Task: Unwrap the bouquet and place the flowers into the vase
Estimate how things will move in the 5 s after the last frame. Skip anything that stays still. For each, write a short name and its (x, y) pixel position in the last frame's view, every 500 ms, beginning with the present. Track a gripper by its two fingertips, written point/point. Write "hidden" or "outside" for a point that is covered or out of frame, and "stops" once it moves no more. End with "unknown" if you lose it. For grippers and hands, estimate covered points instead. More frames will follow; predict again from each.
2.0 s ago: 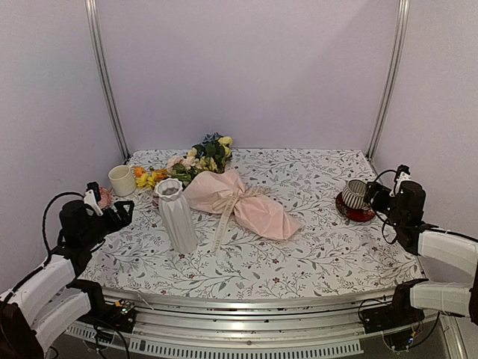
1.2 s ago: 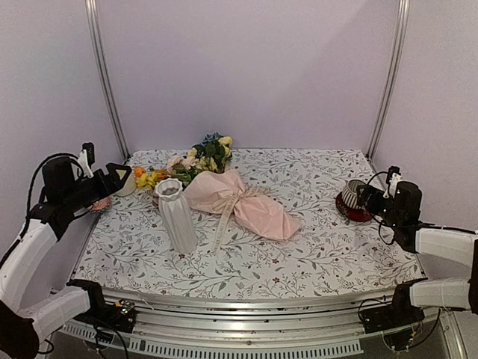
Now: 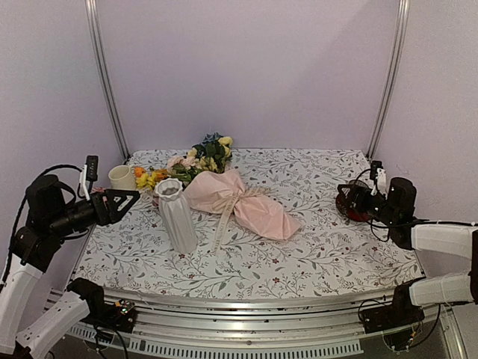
white ribbed vase: (176, 217) (176, 217) (176, 217) (176, 217) (175, 216) (170, 215) (167, 214) (164, 214) (163, 214) (162, 214) (157, 213)
robot's left gripper: (128, 197)/(140, 195) (145, 220)/(154, 216) (153, 231)/(164, 227) (152, 228)/(163, 224) (147, 226)/(159, 222) (145, 227)/(159, 223) (144, 228)/(158, 224) (145, 234)/(160, 229) (146, 235)/(161, 230) (145, 234)/(160, 229) (140, 234)/(156, 226)
robot's right gripper: (338, 187)/(357, 190) (290, 199)/(308, 190) (231, 226)/(245, 210) (204, 228)/(209, 222) (195, 231)/(195, 230) (189, 233)/(190, 233) (186, 233)/(187, 232) (186, 235)/(187, 234) (194, 241)/(196, 240) (184, 233)/(186, 231) (178, 232)/(179, 231)

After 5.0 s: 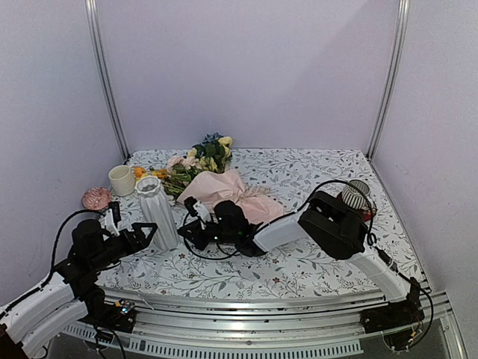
robot's left gripper: (141, 234)/(156, 226) (136, 234)/(152, 225) (134, 232)/(149, 221) (106, 172)/(119, 159) (156, 148)/(167, 144) (215, 202)/(215, 202) (210, 233)/(210, 233) (200, 239)/(200, 239) (191, 244)/(191, 244) (181, 242)/(181, 242) (172, 242)/(172, 242)
robot's right gripper: (178, 233)/(180, 231) (175, 232)/(178, 230) (188, 236)/(193, 230) (201, 212)/(215, 200) (248, 177)/(271, 167) (286, 180)/(312, 172) (298, 188)/(325, 182) stops

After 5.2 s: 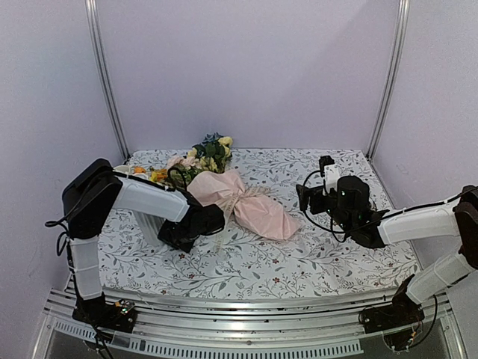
white ribbed vase: (146, 209) (140, 208) (132, 204) (125, 201) stops
cream printed ribbon: (234, 207) (234, 207) (234, 207) (234, 207) (234, 207) (234, 207) (234, 207) (234, 207) (233, 208) (230, 212) (226, 218)
robot's left gripper: (168, 240)/(168, 240) (160, 240)/(160, 240) (151, 237)/(151, 237) (145, 231)/(145, 231) (156, 227)/(159, 229) (172, 193)/(201, 204) (174, 178)/(204, 184) (175, 177)/(204, 183) (178, 182)/(206, 188) (182, 191)/(209, 198) (179, 202)/(204, 205)
robot's right gripper: (298, 186)/(325, 180) (298, 186)/(325, 180) (297, 186)/(325, 180) (296, 189)/(323, 182) (288, 193)/(314, 185) (273, 193)/(297, 184) (266, 199)/(288, 190) (260, 204)/(281, 196) (261, 214)/(282, 206) (262, 242)/(277, 235) (269, 225)/(285, 220)

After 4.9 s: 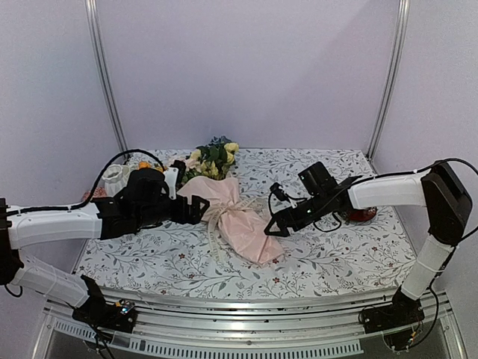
flower bouquet in pink paper: (217, 198) (217, 198) (217, 198) (218, 202) (222, 211) (223, 213) (223, 213) (223, 213) (223, 213) (220, 215) (215, 217)
cream printed ribbon: (226, 218) (226, 218) (226, 218) (226, 222) (229, 233) (229, 236) (229, 236) (229, 236) (229, 236) (224, 237) (214, 239)
robot's left gripper: (182, 199)/(208, 203) (182, 205)/(206, 207) (185, 208)/(209, 209) (188, 209)/(210, 210) (191, 227)/(212, 232) (191, 235)/(208, 241) (191, 254)/(208, 260) (198, 251)/(218, 258) (207, 251)/(212, 253) (197, 252)/(197, 252) (190, 243)/(190, 243)
robot's right gripper: (266, 233)/(282, 225) (263, 223)/(276, 220) (263, 225)/(270, 223) (267, 228)/(268, 228) (275, 249)/(277, 249) (280, 223)/(288, 220) (285, 214)/(295, 210) (288, 217)/(297, 212) (288, 222)/(298, 216) (275, 241)/(285, 233) (257, 262)/(266, 252)

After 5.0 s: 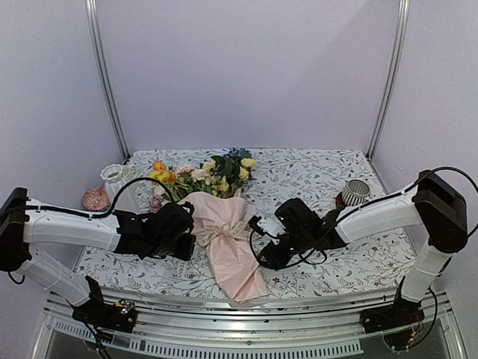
cream printed ribbon: (214, 239) (214, 239) (214, 239) (214, 239) (214, 239) (214, 238) (214, 235) (216, 231) (222, 225) (226, 221) (227, 218)
robot's left gripper: (189, 243)/(189, 243) (183, 242)/(183, 242) (182, 241)/(182, 241) (182, 240)/(182, 240) (183, 238)/(183, 238) (182, 239)/(182, 239) (182, 237)/(182, 237) (181, 233)/(181, 233) (180, 229)/(180, 229) (177, 225)/(177, 225) (173, 217)/(173, 217)
robot's right gripper: (257, 261)/(266, 252) (268, 236)/(281, 226) (263, 229)/(279, 217) (260, 232)/(273, 221) (265, 228)/(266, 227) (282, 216)/(282, 216) (285, 199)/(285, 198) (294, 196)/(294, 195) (298, 192)/(298, 192) (307, 188)/(307, 188) (313, 182)/(313, 182)

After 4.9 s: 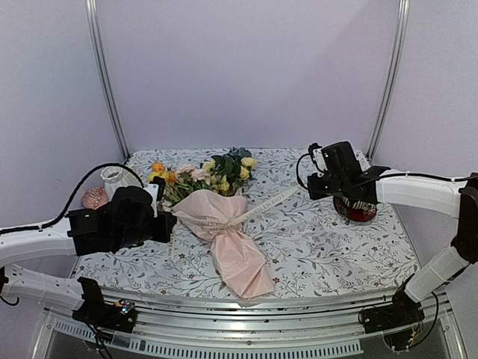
cream printed ribbon: (226, 219) (228, 216) (229, 213) (229, 209) (231, 206) (228, 215) (227, 219) (229, 219) (231, 219) (233, 221) (234, 228)
robot's left gripper: (175, 219)/(175, 219) (170, 210)/(170, 210) (163, 205)/(163, 205) (154, 194)/(154, 194) (147, 189)/(147, 189) (140, 184)/(140, 184) (135, 182)/(135, 182) (133, 180)/(136, 180) (117, 182)/(142, 178) (106, 180)/(131, 172) (138, 189)/(166, 187)
robot's right gripper: (311, 183)/(312, 182) (318, 178)/(319, 178) (324, 174)/(325, 173) (336, 165)/(336, 165) (344, 157)/(345, 157) (350, 153)/(351, 153) (355, 153)/(355, 153) (354, 154)/(356, 154) (341, 155)/(367, 158) (337, 158)/(366, 160) (320, 166)/(346, 166)

